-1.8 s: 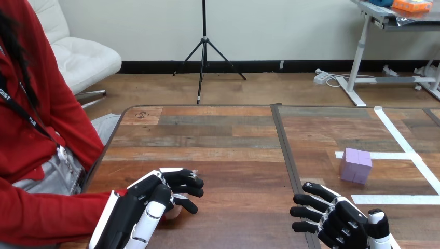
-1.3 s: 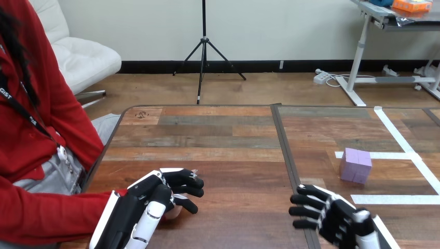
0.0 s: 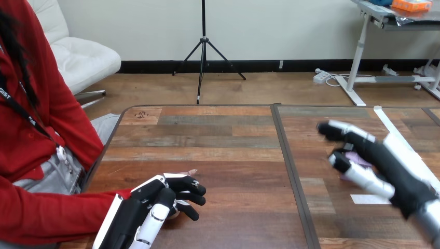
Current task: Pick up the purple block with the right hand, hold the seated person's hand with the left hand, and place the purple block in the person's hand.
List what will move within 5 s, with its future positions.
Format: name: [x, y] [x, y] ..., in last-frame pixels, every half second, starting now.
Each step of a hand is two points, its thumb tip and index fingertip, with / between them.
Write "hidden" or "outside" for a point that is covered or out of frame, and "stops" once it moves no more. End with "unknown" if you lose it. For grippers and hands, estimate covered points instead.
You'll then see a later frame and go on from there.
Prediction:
purple block: [355, 166] [355, 166] [355, 166] [355, 166] [355, 166] [354, 165] [354, 164] [354, 166] [353, 167] [349, 172] [347, 173]
left robot hand: [169, 191]/[205, 191] [171, 188]/[207, 191] [173, 186]/[208, 190] [174, 185]/[208, 189] [176, 183]/[208, 189] [176, 177]/[208, 184] [169, 173]/[201, 180] [166, 172]/[198, 180] [164, 173]/[197, 181] stops
right robot hand: [331, 158]/[318, 127] [325, 148]/[325, 115] [319, 137]/[331, 102] [320, 153]/[335, 120] [321, 169]/[340, 137] [322, 180]/[344, 144] [317, 178]/[341, 142] [324, 181]/[340, 145] [334, 186]/[341, 149] [338, 190]/[343, 152] [340, 195]/[347, 154]

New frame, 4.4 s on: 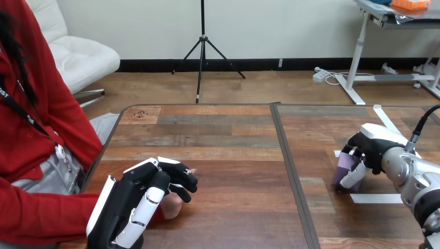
purple block: [349, 171] [347, 173] [346, 173] [347, 174] [349, 175] [349, 175] [349, 174] [342, 171] [332, 165] [327, 155] [333, 151]
left robot hand: [164, 173]/[196, 182] [162, 173]/[195, 183] [161, 173]/[194, 183] [161, 172]/[194, 180] [162, 170]/[195, 179] [162, 170]/[195, 179] [167, 171]/[195, 180] [183, 192]/[184, 177] [177, 217]/[165, 165] [161, 211]/[148, 144] [164, 213]/[155, 146]
right robot hand: [338, 188]/[342, 152] [340, 195]/[346, 154] [342, 196]/[348, 154] [342, 192]/[346, 155] [343, 190]/[346, 155] [343, 190]/[347, 155] [343, 188]/[347, 154] [337, 186]/[341, 152] [327, 181]/[331, 147] [322, 169]/[326, 137] [329, 167]/[331, 133]

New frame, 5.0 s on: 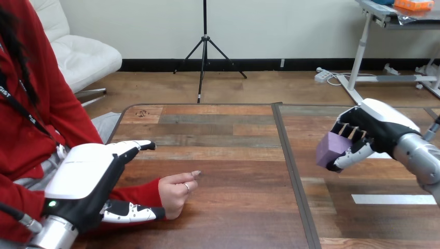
purple block: [333, 151] [335, 151] [334, 150] [332, 146] [330, 142] [332, 143] [334, 143] stops
left robot hand: [164, 213]/[155, 146] [168, 213]/[161, 149] [170, 219]/[167, 162] [168, 223]/[168, 168] [166, 223]/[167, 170] [159, 220]/[162, 170] [155, 219]/[161, 172] [154, 220]/[161, 175] [152, 220]/[160, 177] stops
right robot hand: [329, 167]/[331, 133] [330, 167]/[333, 133] [329, 166]/[333, 131] [326, 162]/[331, 127] [325, 159]/[329, 124] [326, 159]/[331, 124] [328, 160]/[334, 125] stops
person's hand: [201, 172]/[195, 182] [204, 176]/[196, 184] [207, 177]/[197, 184] [208, 178]/[199, 185] [212, 181]/[201, 188] [217, 186]/[205, 192] [220, 189]/[207, 195] [222, 191]/[209, 196] stops

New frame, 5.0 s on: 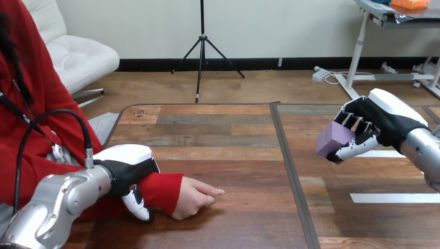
purple block: [335, 140] [334, 140] [335, 141] [334, 143] [327, 142] [322, 140] [320, 137] [313, 137] [307, 133] [300, 127] [289, 124]
left robot hand: [151, 220]/[159, 178] [155, 218]/[160, 178] [158, 215]/[157, 175] [164, 208]/[157, 171] [177, 184]/[165, 148] [188, 169]/[174, 135] [190, 169]/[175, 133] [190, 169]/[176, 133] [190, 169]/[175, 134] [192, 169]/[177, 135] [196, 167]/[181, 132]
right robot hand: [328, 158]/[334, 122] [327, 158]/[333, 122] [329, 158]/[335, 122] [327, 159]/[334, 125] [320, 158]/[327, 124] [316, 155]/[323, 120] [313, 152]/[322, 118] [306, 153]/[315, 118] [300, 149]/[309, 114] [292, 144]/[301, 108] [281, 142]/[289, 104]
person's hand: [224, 192]/[212, 197] [224, 190]/[212, 195] [223, 185]/[212, 192] [228, 177]/[218, 184] [238, 149]/[230, 152] [247, 133]/[243, 136] [249, 132]/[258, 138] [250, 133]/[267, 147] [250, 133]/[270, 152] [249, 126]/[274, 163] [251, 113]/[283, 167]

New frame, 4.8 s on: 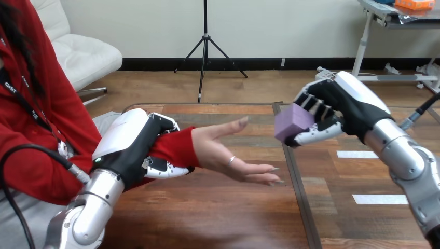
purple block: [294, 124] [281, 125] [272, 125] [267, 127] [265, 130] [265, 135] [265, 137] [264, 135] [263, 134] [262, 132] [260, 130]
left robot hand: [193, 169]/[179, 134] [200, 164]/[186, 128] [210, 156]/[195, 119] [217, 151]/[202, 113] [220, 149]/[205, 111] [221, 154]/[207, 115] [222, 157]/[208, 117] [222, 156]/[209, 117] [223, 158]/[212, 117] [224, 159]/[215, 117] [226, 157]/[216, 115]
right robot hand: [286, 142]/[294, 104] [274, 142]/[282, 105] [269, 143]/[272, 106] [269, 143]/[266, 107] [272, 144]/[263, 108] [274, 148]/[261, 113] [274, 150]/[261, 115] [274, 149]/[260, 114] [272, 147]/[257, 113] [271, 145]/[254, 113] [269, 140]/[253, 111]
person's hand: [247, 119]/[278, 169] [256, 105]/[289, 164] [268, 96]/[301, 159] [275, 96]/[307, 153] [278, 104]/[310, 148] [279, 116]/[311, 147] [279, 124]/[310, 149] [280, 121]/[310, 148] [281, 115]/[309, 152] [281, 108]/[308, 156] [283, 104]/[310, 151]

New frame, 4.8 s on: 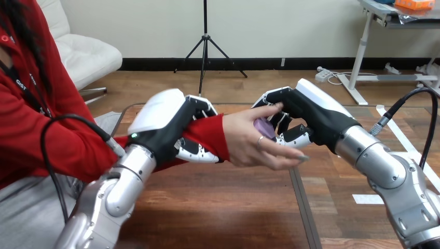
purple block: [261, 131] [259, 129] [257, 127] [256, 125] [257, 125] [257, 127] [256, 127] [254, 127] [252, 129] [248, 135] [245, 140]
left robot hand: [224, 160]/[217, 118] [228, 153]/[216, 111] [233, 146]/[215, 104] [236, 141]/[215, 100] [238, 138]/[217, 97] [240, 140]/[220, 98] [239, 140]/[221, 99] [239, 139]/[221, 99] [238, 139]/[219, 100] [232, 140]/[215, 100] [227, 141]/[211, 100]
right robot hand: [270, 144]/[252, 112] [267, 134]/[254, 108] [265, 124]/[257, 105] [265, 118]/[260, 103] [266, 116]/[263, 104] [265, 120]/[266, 105] [264, 119]/[265, 106] [265, 121]/[266, 107] [268, 126]/[270, 110] [280, 133]/[277, 123] [293, 140]/[284, 135]
person's hand: [282, 105]/[308, 158] [285, 104]/[312, 139] [288, 103]/[317, 120] [287, 103]/[321, 106] [286, 106]/[326, 95] [286, 106]/[321, 85] [285, 105]/[315, 80] [283, 104]/[311, 77] [283, 108]/[311, 88] [280, 112]/[299, 118] [276, 117]/[286, 148]

